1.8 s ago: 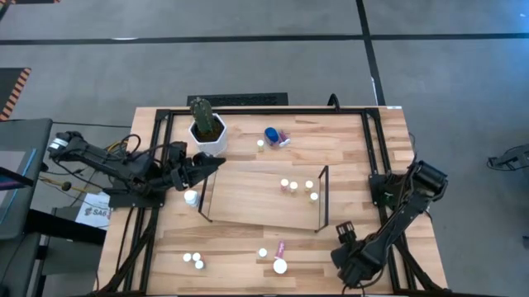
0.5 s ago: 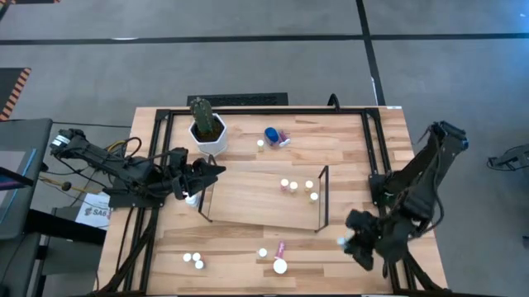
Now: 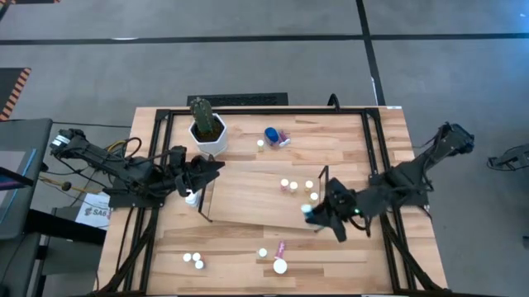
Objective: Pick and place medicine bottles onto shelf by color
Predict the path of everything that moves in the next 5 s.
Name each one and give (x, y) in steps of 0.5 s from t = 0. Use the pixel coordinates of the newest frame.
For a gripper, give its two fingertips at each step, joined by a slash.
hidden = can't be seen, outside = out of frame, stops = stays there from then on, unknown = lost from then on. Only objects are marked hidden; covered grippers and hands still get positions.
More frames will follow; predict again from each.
blue bottle with white cap: (308, 212) (297, 191) (287, 191) (277, 192) (278, 197) hidden hidden hidden hidden hidden (271, 204)
robot's left gripper: (225, 164)/(220, 173) (226, 180)/(215, 189) (238, 186)/(228, 194) (255, 184)/(259, 191) (270, 190)/(277, 197) (272, 194)/(276, 200) (272, 200)/(274, 205) (270, 200)/(273, 206) (270, 201)/(272, 205) (270, 202)/(271, 204) (264, 198)/(266, 200)
robot's right gripper: (305, 221)/(305, 215) (293, 197)/(294, 192) (277, 191)/(279, 185) (282, 197)/(284, 191) (281, 208)/(282, 201) (280, 209)/(281, 202) (273, 205)/(274, 198) (271, 213)/(271, 206) (271, 213)/(271, 207) (272, 213)/(273, 205) (300, 207)/(301, 192)

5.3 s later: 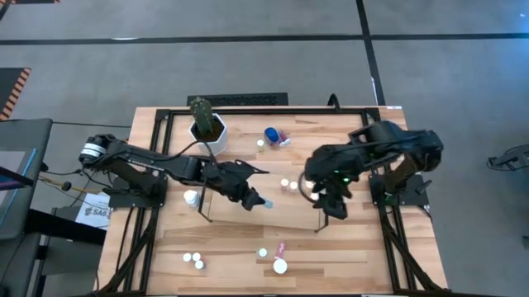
robot's left gripper: (262, 200)/(265, 202) (251, 199)/(255, 203) (243, 186)/(244, 191) (248, 181)/(249, 186) (254, 182)/(254, 187) (253, 183)/(253, 188) (253, 182)/(253, 187) (251, 177)/(253, 189) (254, 169)/(259, 181) (254, 169)/(262, 180) (242, 156)/(251, 168)
robot's right gripper: (314, 209)/(314, 193) (320, 212)/(319, 195) (319, 211)/(318, 195) (318, 210)/(318, 193) (318, 209)/(317, 192) (317, 208)/(317, 191) (316, 208)/(317, 191) (317, 208)/(317, 191) (318, 205)/(316, 187) (317, 166)/(316, 149) (311, 129)/(314, 113)

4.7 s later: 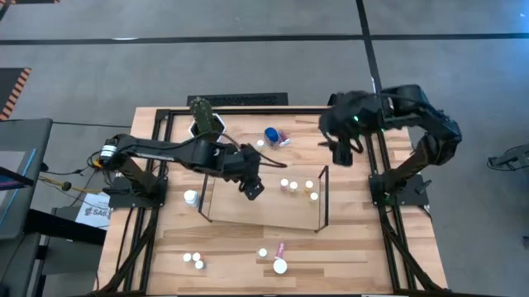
pink bottle with white cap: (283, 137) (283, 137) (283, 137) (283, 137) (283, 137) (284, 137) (285, 137) (282, 124) (277, 103) (278, 82) (293, 70)
robot's left gripper: (251, 168)/(260, 180) (231, 139)/(241, 151) (209, 110)/(221, 122) (203, 102)/(216, 111) (198, 97)/(211, 106) (196, 97)/(209, 105) (196, 97)/(209, 106) (196, 97)/(209, 106) (201, 98)/(214, 107) (233, 96)/(242, 111) (259, 87)/(270, 108)
robot's right gripper: (318, 145)/(319, 128) (311, 126)/(314, 112) (293, 126)/(301, 117) (286, 136)/(294, 128) (284, 138)/(292, 130) (282, 141)/(290, 134) (282, 139)/(288, 134) (284, 137)/(288, 133) (279, 113)/(283, 110) (269, 82)/(271, 76) (296, 72)/(296, 64)

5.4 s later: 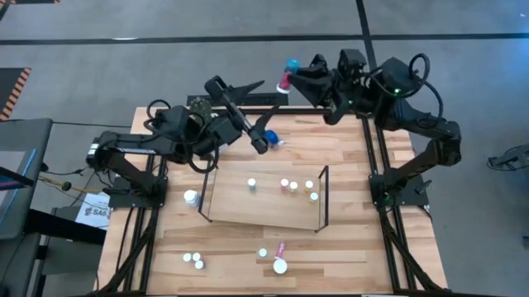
pink bottle with white cap: (288, 76) (277, 70) (279, 101) (283, 108) (303, 130) (307, 151) (296, 156) (290, 158) (298, 163) (295, 164) (296, 170)
robot's left gripper: (265, 82)/(280, 102) (266, 83)/(281, 99) (260, 82)/(275, 100) (262, 93)/(276, 109) (281, 128)/(285, 147) (288, 136)/(287, 155) (288, 147)/(284, 166) (288, 144)/(286, 163) (288, 145)/(284, 164) (294, 150)/(288, 169) (297, 157)/(289, 176)
robot's right gripper: (288, 76)/(285, 70) (279, 69)/(275, 67) (280, 99)/(276, 94) (279, 106)/(276, 99) (302, 133)/(300, 128) (304, 156)/(303, 151) (291, 157)/(290, 153) (287, 158)/(285, 155) (298, 166)/(296, 163) (293, 165)/(291, 162) (295, 172)/(293, 168)

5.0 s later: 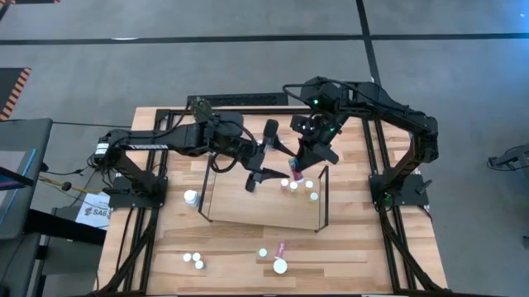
pink bottle with white cap: (296, 170) (297, 170) (298, 172) (298, 174) (294, 176) (296, 179) (298, 181) (298, 180) (300, 174) (306, 159) (306, 141)
robot's left gripper: (297, 157)/(289, 176) (296, 161)/(289, 180) (296, 164)/(289, 183) (298, 163)/(292, 182) (299, 165)/(292, 184) (297, 170)/(292, 183) (295, 175)/(291, 185) (294, 178)/(291, 185) (295, 176)/(293, 182) (299, 164)/(298, 170) (299, 135)/(299, 142)
robot's right gripper: (295, 172)/(293, 168) (295, 170)/(293, 167) (299, 171)/(297, 168) (296, 176)/(293, 172) (294, 177)/(291, 174) (295, 180)/(292, 177) (296, 181)/(293, 177) (295, 179)/(293, 176) (299, 179)/(296, 175) (320, 170)/(309, 160) (327, 140)/(325, 120)

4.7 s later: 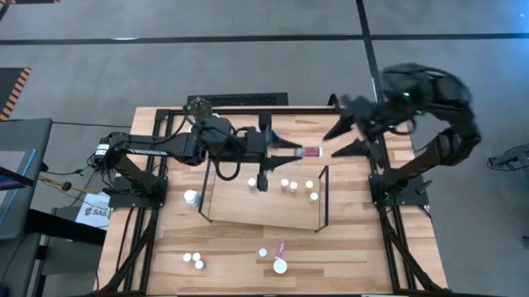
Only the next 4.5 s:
pink bottle with white cap: (308, 152) (305, 133) (303, 129) (305, 127) (309, 126) (318, 134) hidden hidden hidden hidden
robot's left gripper: (301, 148)/(301, 155) (296, 130)/(297, 137) (296, 125)/(296, 132) (297, 123)/(297, 130) (296, 121)/(297, 130) (293, 103)/(299, 125) (260, 119)/(270, 135) (231, 148)/(240, 163) (220, 169)/(227, 186) (213, 180)/(220, 197)
robot's right gripper: (329, 156)/(321, 140) (321, 143)/(318, 122) (309, 137)/(308, 114) (306, 137)/(304, 118) (306, 133)/(305, 122) (320, 137)/(319, 126) (309, 156)/(309, 147) (277, 167)/(279, 159) (265, 183)/(267, 175) (269, 190)/(271, 183)

